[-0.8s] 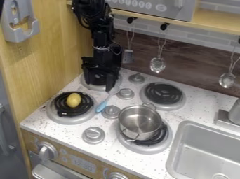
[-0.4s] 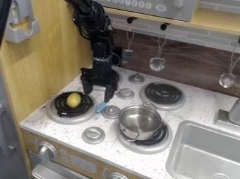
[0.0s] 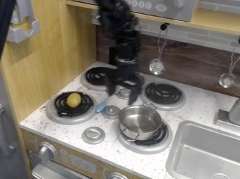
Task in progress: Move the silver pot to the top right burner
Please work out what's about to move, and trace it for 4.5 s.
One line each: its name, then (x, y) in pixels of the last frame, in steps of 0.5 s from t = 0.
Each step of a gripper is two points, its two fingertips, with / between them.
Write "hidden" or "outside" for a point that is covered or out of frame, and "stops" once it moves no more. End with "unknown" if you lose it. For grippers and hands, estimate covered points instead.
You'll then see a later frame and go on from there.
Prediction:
silver pot: (140, 122) (140, 122) (140, 122) (143, 122) (150, 110) (159, 95) (165, 89) (160, 94) stops
black robot gripper: (110, 95)/(130, 104) (128, 110)/(147, 121) (146, 124)/(163, 137) (155, 130)/(166, 140) (161, 119)/(165, 125) (168, 104)/(172, 110) (174, 97)/(177, 102) (167, 101)/(171, 107) (152, 92)/(168, 107) (141, 92)/(159, 104)

